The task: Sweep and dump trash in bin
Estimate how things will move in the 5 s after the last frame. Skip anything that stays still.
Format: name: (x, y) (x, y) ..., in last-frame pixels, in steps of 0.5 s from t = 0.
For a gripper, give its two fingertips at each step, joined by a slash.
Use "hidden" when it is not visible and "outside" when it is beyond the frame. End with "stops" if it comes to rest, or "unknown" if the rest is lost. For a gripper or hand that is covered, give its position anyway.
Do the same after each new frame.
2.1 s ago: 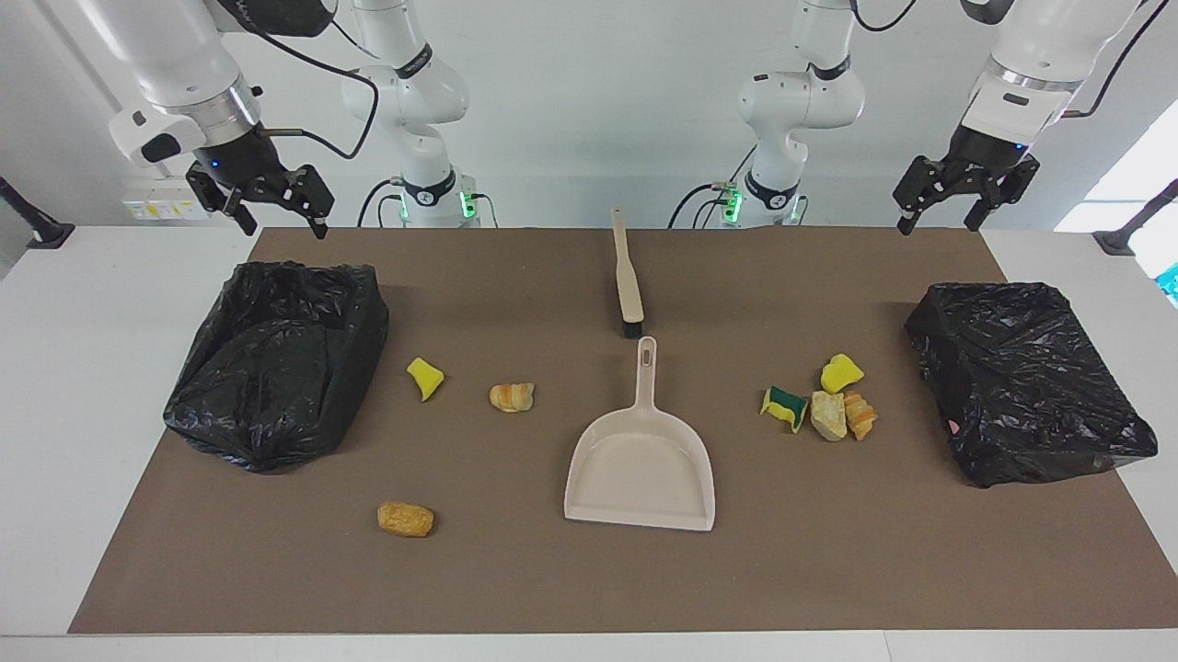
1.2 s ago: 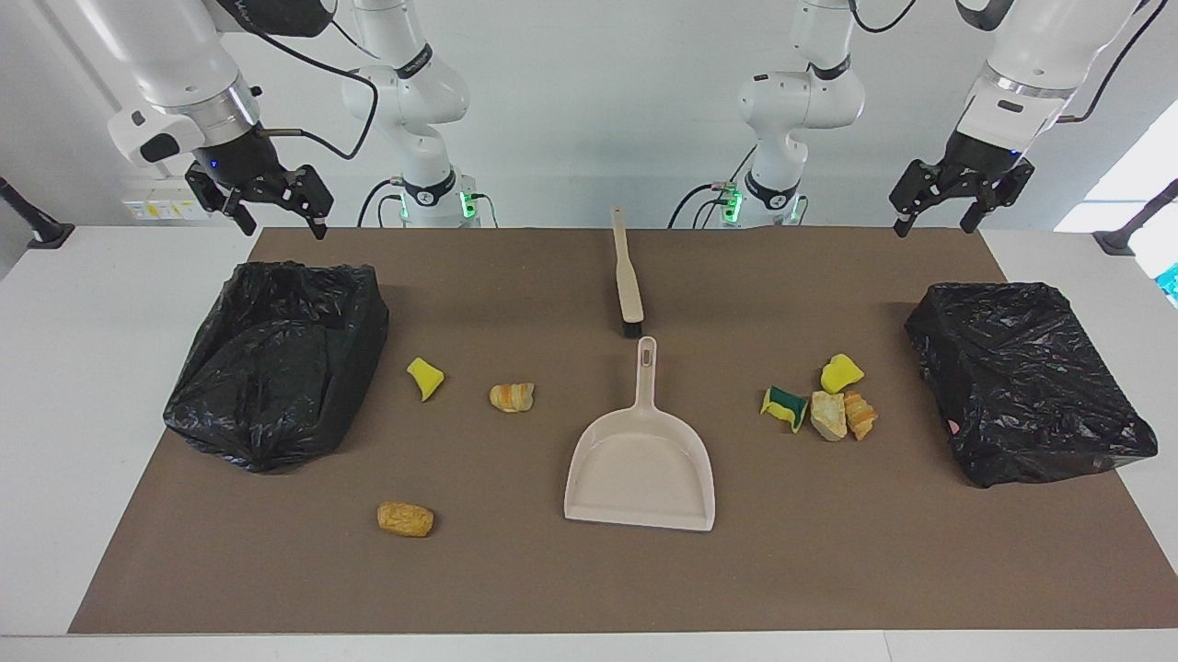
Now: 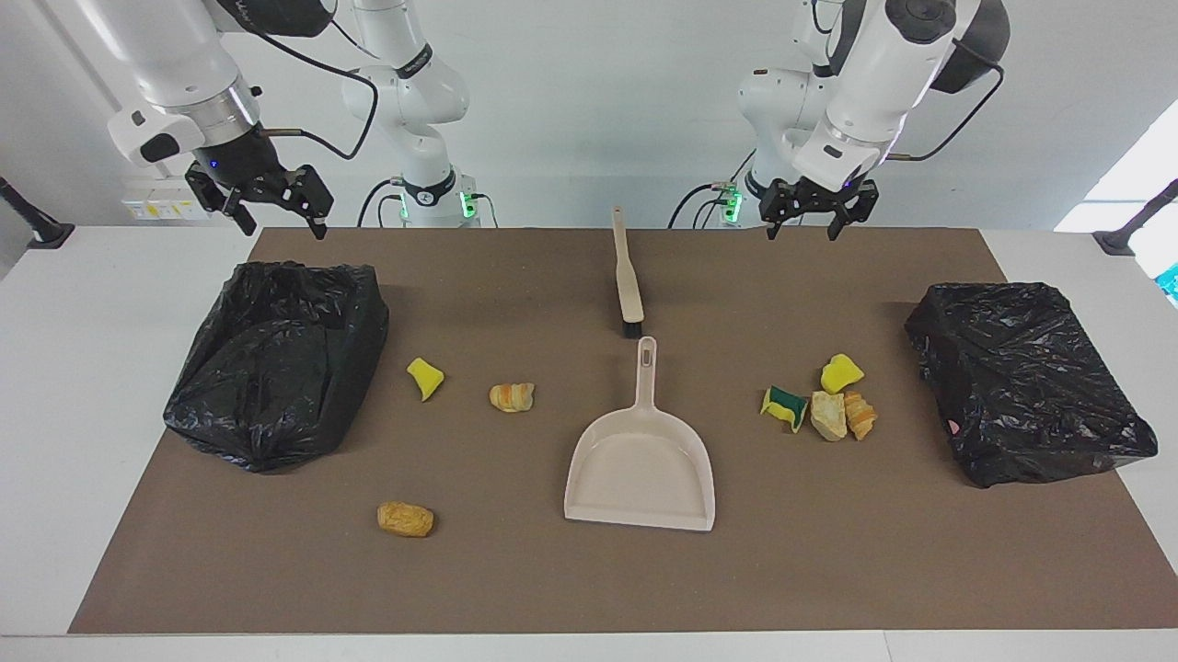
beige hand brush: (628, 276) (628, 276) (628, 276) (628, 276) (628, 276) (625, 277) (625, 281) (644, 285) (686, 289) (750, 295) (824, 316)
robot's left gripper: (774, 236)/(830, 236) (707, 235)/(759, 237) (649, 237)/(698, 240) (606, 245)/(650, 248) (602, 245)/(645, 249) (606, 249)/(639, 252) (619, 251)/(630, 251) (641, 252)/(653, 252) (675, 251)/(688, 252) (745, 250)/(758, 252) (803, 275)/(817, 276)
robot's right gripper: (254, 231)/(320, 235) (254, 231)/(320, 235) (254, 231)/(320, 235) (255, 231)/(320, 235) (282, 239)/(348, 240) (361, 286)/(425, 286) (371, 294)/(434, 296) (401, 317)/(462, 318) (485, 352)/(542, 355) (572, 357)/(627, 361) (624, 367)/(674, 374)

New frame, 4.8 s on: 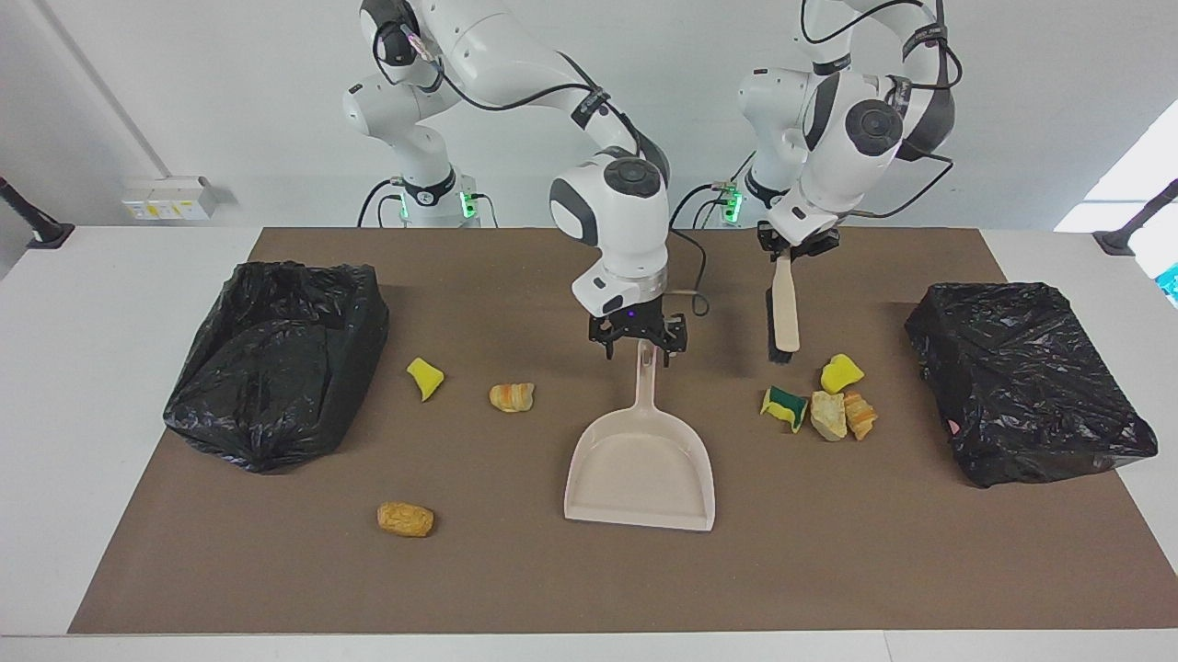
beige hand brush: (782, 302) (876, 333) (914, 353) (918, 367) (914, 371) (892, 371) (845, 369) (786, 364) (831, 368) (815, 373) (773, 375)
beige dustpan: (640, 456) (640, 456) (640, 456) (635, 458) (633, 453) (610, 442) (585, 429) (571, 414) (578, 377) (588, 376) (599, 375)
green and yellow sponge: (784, 408) (784, 408) (784, 408) (784, 408) (784, 408) (784, 408) (756, 408) (701, 408) (701, 408) (701, 408) (687, 414)
yellow sponge piece: (841, 373) (841, 373) (841, 373) (841, 373) (841, 373) (839, 373) (806, 371) (746, 366) (747, 370) (747, 370) (727, 361)
pale bread chunk: (828, 416) (828, 416) (828, 416) (828, 416) (828, 416) (828, 416) (801, 416) (747, 417) (747, 417) (747, 417) (731, 423)
orange croissant piece: (860, 416) (860, 416) (860, 416) (860, 416) (860, 416) (859, 416) (826, 412) (766, 406) (768, 406) (768, 406) (743, 405)
robot's left gripper: (774, 259)/(788, 261) (857, 300)/(871, 300) (894, 319)/(908, 319) (890, 337)/(904, 337) (888, 340)/(902, 339) (877, 340)/(891, 339) (819, 340)/(831, 339) (760, 333)/(773, 331) (795, 338)/(807, 333) (792, 342)/(804, 339) (756, 348)/(769, 347)
robot's right gripper: (612, 357)/(663, 364) (624, 376)/(668, 382) (629, 380)/(662, 384) (636, 384)/(653, 386) (626, 381)/(644, 383) (596, 361)/(615, 359) (510, 368)/(527, 359) (500, 365)/(511, 352) (510, 360)/(514, 345) (526, 364)/(527, 349) (532, 371)/(533, 356)

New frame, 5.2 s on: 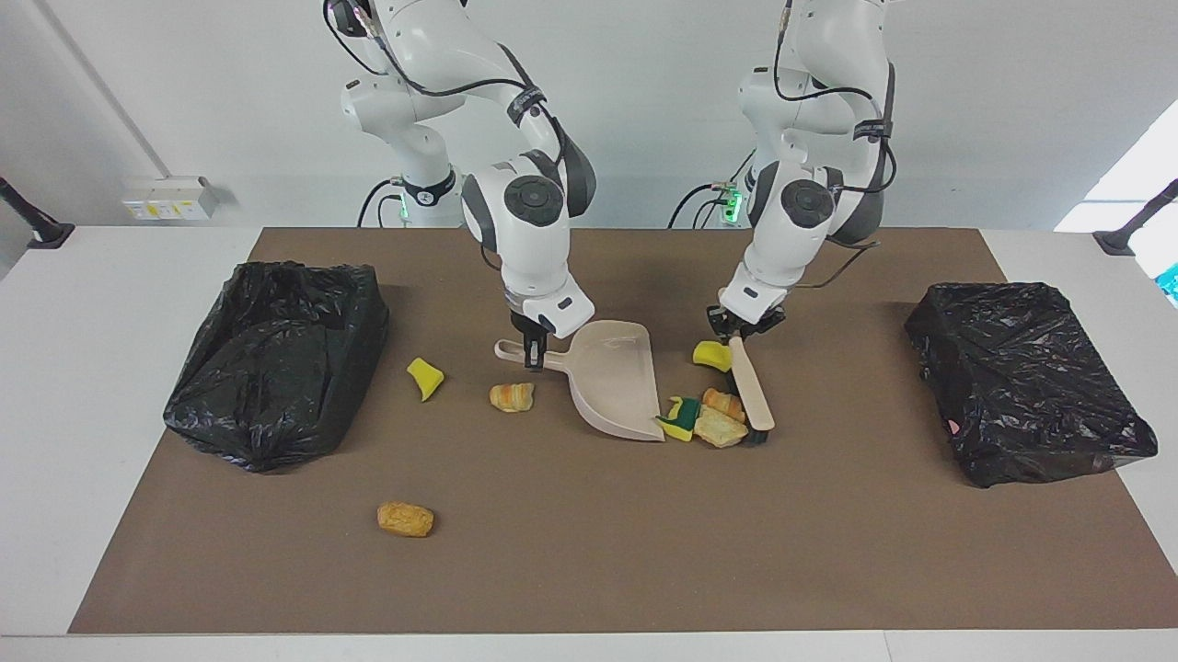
beige hand brush: (747, 375) (687, 359) (697, 344) (713, 318) (719, 302) (697, 322) (690, 349) (727, 362) (724, 364) (685, 353) (689, 342)
green and yellow sponge: (677, 417) (597, 377) (600, 372) (600, 371) (600, 371) (600, 371) (602, 371) (602, 371) (602, 370) (602, 368) (596, 360)
yellow sponge piece: (712, 355) (694, 344) (690, 344) (690, 344) (688, 346) (678, 360) (659, 386) (659, 386) (648, 383) (631, 379) (624, 371)
pale bread chunk: (720, 427) (629, 403) (626, 401) (626, 401) (626, 401) (626, 401) (628, 401) (628, 401) (624, 401) (618, 401) (606, 397)
orange croissant piece: (725, 405) (672, 394) (675, 390) (684, 393) (690, 395) (689, 399) (687, 414) (690, 414) (677, 409) (657, 401) (646, 392)
robot's left gripper: (725, 342)/(738, 342) (675, 324)/(687, 325) (682, 306)/(695, 306) (697, 285)/(708, 279) (680, 278)/(689, 272) (663, 302)/(673, 297) (656, 319)/(668, 316) (719, 322)/(732, 321) (730, 338)/(744, 339) (687, 315)/(700, 317) (679, 302)/(692, 303)

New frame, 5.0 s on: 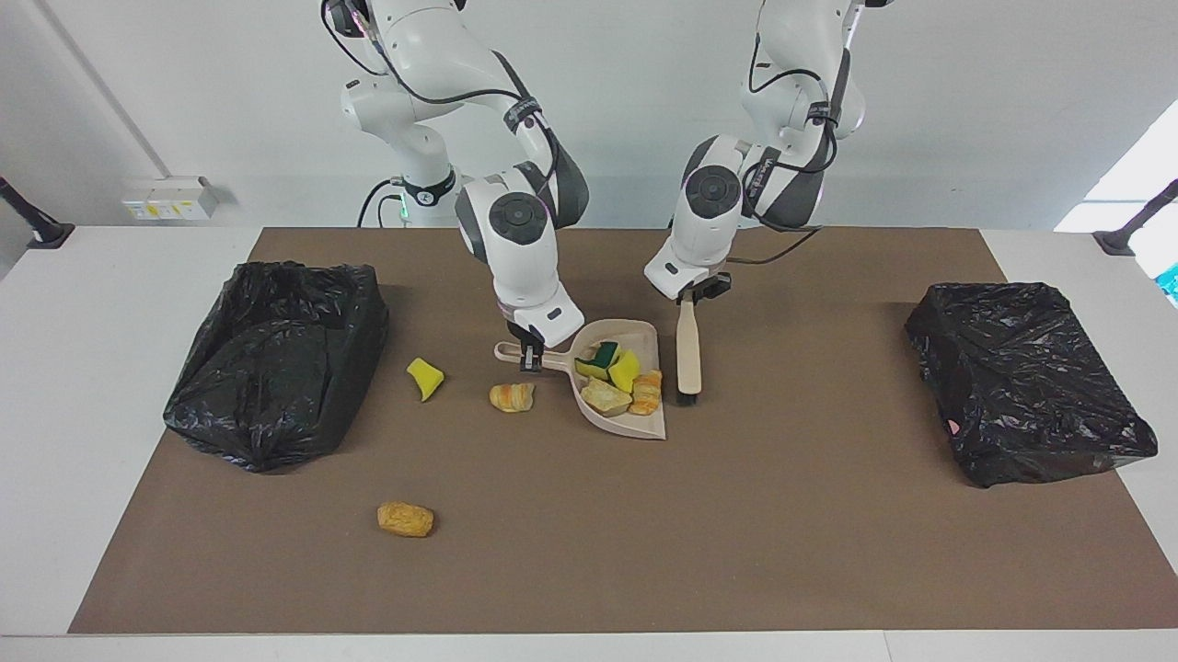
beige hand brush: (688, 342) (737, 302) (697, 277) (678, 279) (661, 291) stops
beige dustpan: (604, 375) (604, 375) (588, 359) (497, 355) (374, 339) (272, 322) (235, 315) (231, 318) (231, 317) (221, 309) (197, 293)
green and yellow sponge: (596, 360) (596, 362) (578, 344) (490, 340) (370, 324) (268, 304) (234, 296) (237, 303) (241, 307) (244, 312) (226, 301)
yellow sponge piece: (624, 371) (624, 371) (610, 354) (521, 350) (397, 334) (294, 316) (259, 309) (265, 321) (275, 328) (295, 339) (282, 342)
pale bread chunk: (606, 397) (606, 399) (588, 385) (492, 381) (363, 366) (257, 345) (222, 337) (236, 345) (245, 352) (263, 366) (260, 373)
orange croissant piece: (646, 392) (646, 393) (634, 377) (547, 373) (423, 359) (319, 343) (286, 343) (306, 367) stops
robot's left gripper: (679, 302)/(692, 303) (717, 264)/(731, 263) (678, 244)/(691, 243) (660, 248)/(673, 247) (645, 262)/(656, 261) (645, 262)/(656, 261) (643, 265)/(655, 264) (642, 270)/(656, 269) (636, 272)/(679, 269) (694, 301)/(739, 295) (784, 307)/(829, 303)
robot's right gripper: (535, 370)/(537, 356) (534, 374)/(535, 359) (510, 357)/(512, 341) (408, 351)/(412, 334) (270, 335)/(277, 318) (166, 309)/(174, 292) (122, 287)/(132, 270) (125, 281)/(137, 265) (129, 275)/(142, 259) (130, 259)/(144, 244) (101, 232)/(116, 217)

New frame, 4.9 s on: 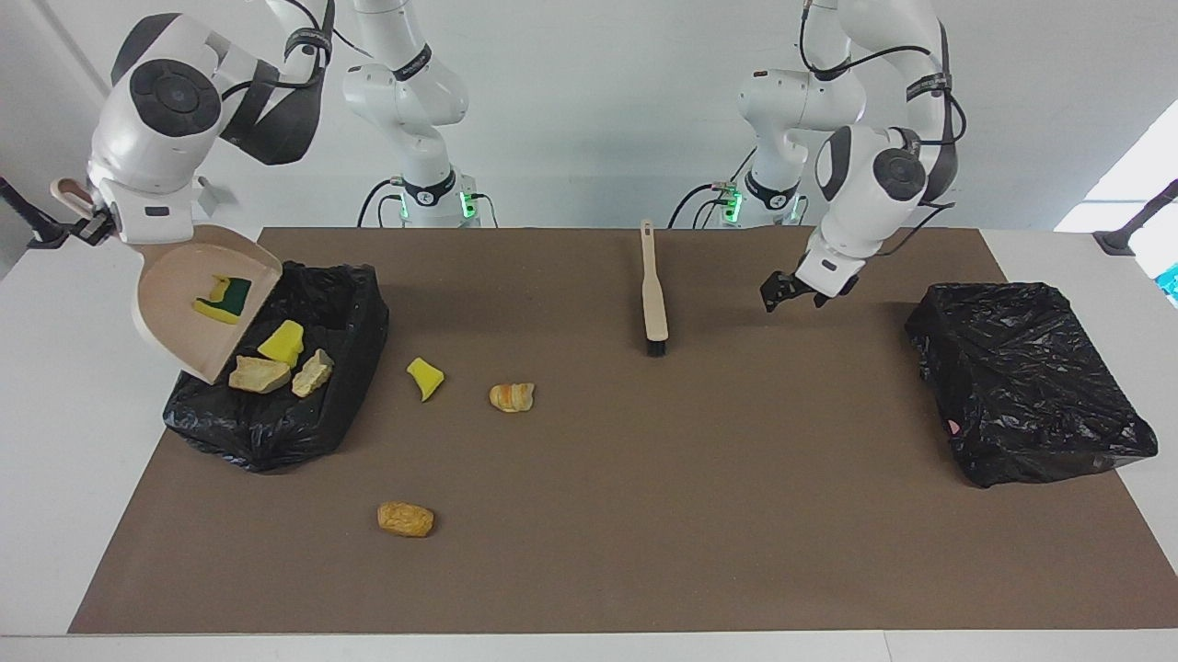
beige dustpan: (195, 292) (191, 293) (201, 291) (261, 301) (318, 324) (366, 352) (448, 378) (548, 402) (628, 431) (650, 455) (652, 458)
green and yellow sponge: (223, 300) (254, 319) (283, 343) (285, 344) hidden hidden (282, 342) stops
robot's left gripper: (770, 309)/(814, 304) (847, 301)/(893, 300) (890, 278)/(944, 277) (921, 242)/(981, 242) (932, 226)/(993, 224) (924, 219)/(985, 218) stops
robot's right gripper: (99, 233)/(115, 217) (101, 226)/(116, 210) (102, 220)/(117, 205) (170, 242)/(185, 228) (236, 259)/(254, 246) (322, 264)/(343, 258) (432, 298)/(452, 296) (546, 323)/(565, 323) (628, 350)/(646, 351) (647, 381)/(665, 382) (649, 354)/(697, 353)

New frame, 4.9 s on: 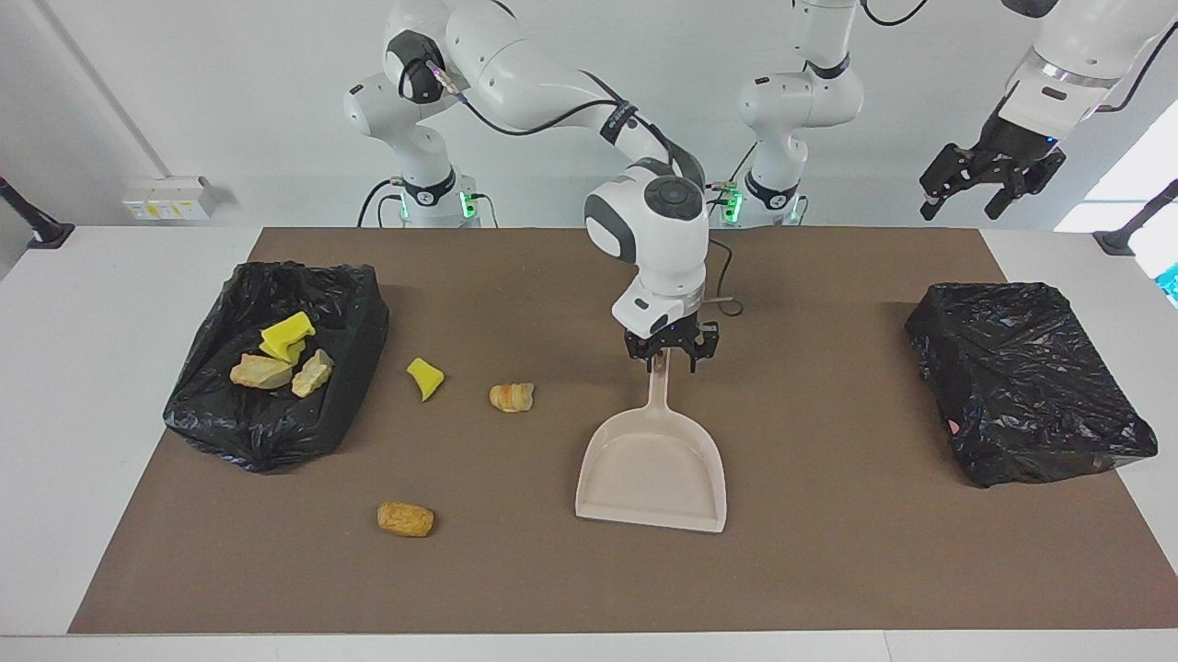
beige hand brush: hidden (653, 294) (653, 294) (653, 294) (653, 294) (650, 294) (619, 296) (551, 316) (480, 370) (420, 447) (394, 507)
robot's left gripper: (931, 215)/(991, 213) (931, 215)/(991, 213) (931, 215)/(991, 213) (931, 215)/(991, 214) (896, 228)/(961, 230) (809, 306)/(873, 313) (720, 368)/(778, 378) (658, 382)/(713, 391) (638, 387)/(688, 397) (640, 383)/(690, 393) (665, 382)/(685, 386)
robot's right gripper: (651, 370)/(688, 370) (630, 314)/(685, 314) (625, 270)/(674, 268) (629, 254)/(673, 253) (638, 259)/(668, 259) (643, 261)/(655, 261) (619, 256)/(632, 257) (544, 263)/(558, 263) (464, 318)/(479, 317) (386, 392)/(402, 388) (354, 465)/(370, 460)

